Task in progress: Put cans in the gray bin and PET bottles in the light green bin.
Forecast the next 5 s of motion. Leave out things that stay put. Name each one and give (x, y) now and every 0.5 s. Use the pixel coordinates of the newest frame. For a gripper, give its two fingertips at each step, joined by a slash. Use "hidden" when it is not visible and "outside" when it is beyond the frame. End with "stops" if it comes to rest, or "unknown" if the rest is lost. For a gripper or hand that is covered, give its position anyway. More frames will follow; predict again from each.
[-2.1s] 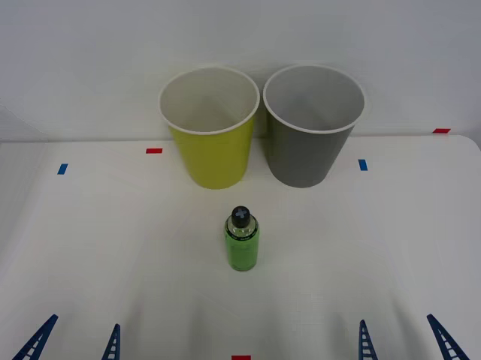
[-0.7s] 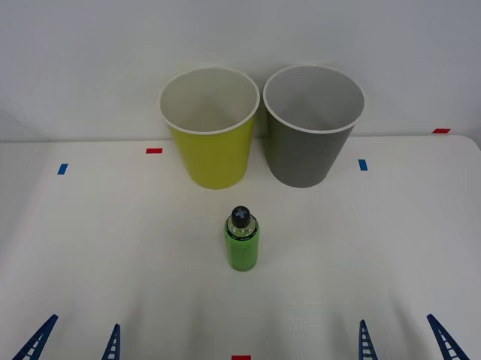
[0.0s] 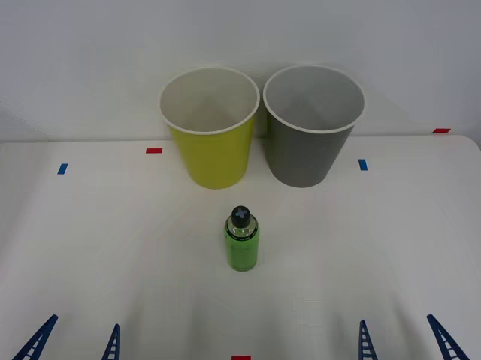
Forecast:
robot's left gripper: (115, 328)/(57, 319) (123, 331)/(66, 316) (157, 313)/(110, 282) (189, 290)/(148, 255) (206, 276)/(166, 242) (229, 270)/(190, 236) (250, 265)/(211, 230) (265, 253)/(225, 218) (273, 248)/(233, 214) (275, 245)/(235, 212) (276, 232)/(249, 211)

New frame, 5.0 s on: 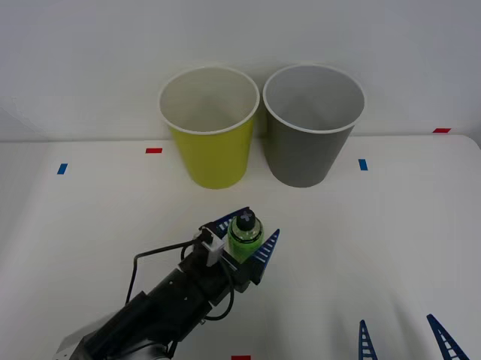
green PET bottle with black cap: (246, 241) (247, 239) (222, 221) (175, 193) (127, 140) (109, 63) (144, 35) (176, 28) (192, 25) (209, 22) (218, 136)
robot's left gripper: (276, 232)/(249, 211) (266, 229)/(258, 222) (240, 209)/(233, 202) (197, 182)/(189, 176) (153, 130)/(143, 125) (131, 39)/(120, 37) (159, 12)/(147, 9) (213, 10)/(203, 7) (219, 9)/(209, 7) (229, 2)/outside (227, 34)/(179, 22)

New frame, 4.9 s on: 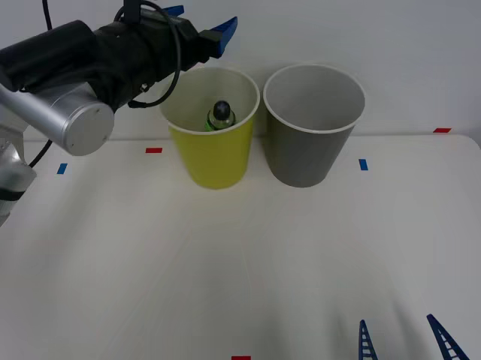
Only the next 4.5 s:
green PET bottle with black cap: (220, 136) (205, 136) (208, 145) (214, 155) stops
robot's left gripper: (232, 25)/(184, 13) (194, 88)/(148, 72) (168, 149)/(123, 134) (149, 183)/(103, 178) (138, 205)/(92, 204) (130, 276)/(82, 268) (93, 305)/(35, 306) (85, 325)/(26, 328) stops

